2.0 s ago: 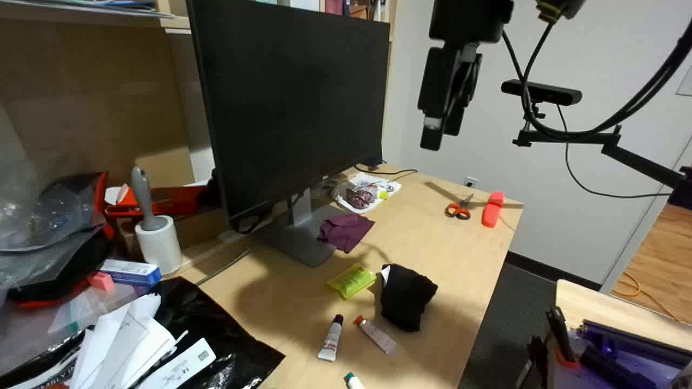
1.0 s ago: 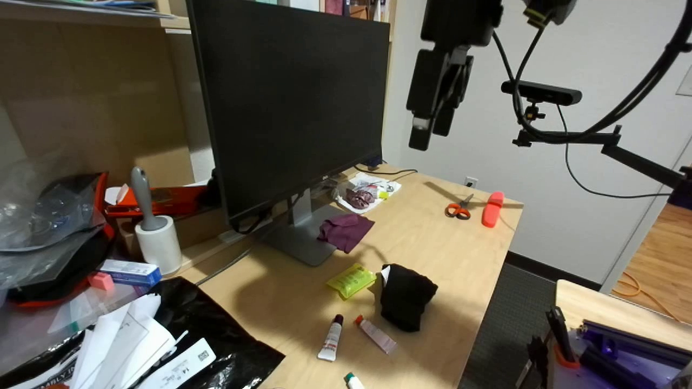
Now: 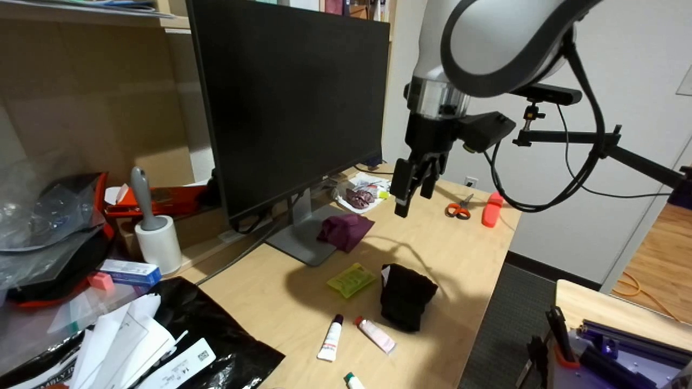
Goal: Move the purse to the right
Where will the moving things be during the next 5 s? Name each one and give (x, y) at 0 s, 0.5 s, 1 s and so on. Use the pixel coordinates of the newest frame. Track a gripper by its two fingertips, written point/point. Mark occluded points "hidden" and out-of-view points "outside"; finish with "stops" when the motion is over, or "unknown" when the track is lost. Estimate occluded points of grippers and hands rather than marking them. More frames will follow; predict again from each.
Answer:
gripper: (425, 197)/(402, 214) (426, 199)/(402, 216) (431, 211)/(401, 219) (441, 239)/(405, 240) (443, 291)/(403, 290) (429, 298)/(391, 294) (429, 304)/(412, 301) (447, 304)/(422, 300) (457, 300)/(415, 293) (434, 280)/(392, 275) (434, 284)/(394, 279)

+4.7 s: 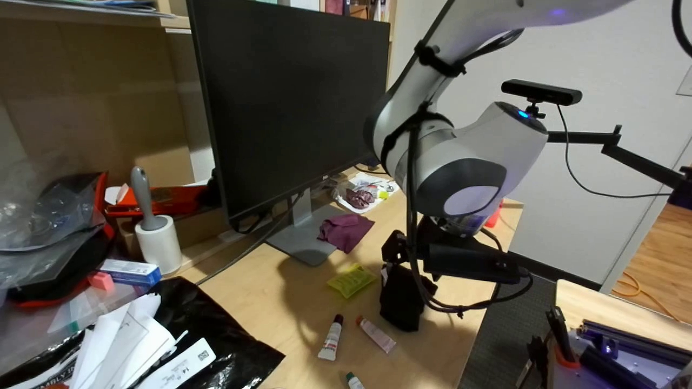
black purse: (408, 296) (408, 297) (408, 297) (418, 268) (431, 223) (434, 199) (432, 194) (434, 218) (433, 231) (428, 234) (424, 223)
gripper: (431, 277)/(390, 271) (434, 293)/(394, 287) (419, 298)/(398, 296) (423, 270)/(414, 269) (437, 226)/(430, 224) (436, 205)/(429, 202) (433, 199)/(427, 196) (433, 231)/(428, 229) (434, 241)/(429, 241) (428, 243)/(424, 244) (418, 220)/(413, 222)

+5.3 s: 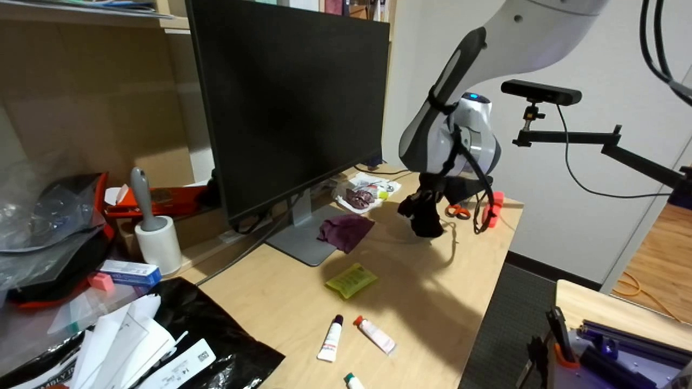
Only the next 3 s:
black purse: (422, 215) (426, 231) (429, 230) (429, 231) (424, 229) stops
gripper: (420, 215)/(415, 217) (421, 232)/(418, 235) (421, 232)/(419, 236) (421, 232)/(420, 240) (409, 209)/(400, 223) (400, 189)/(383, 200) (426, 211)/(407, 217)

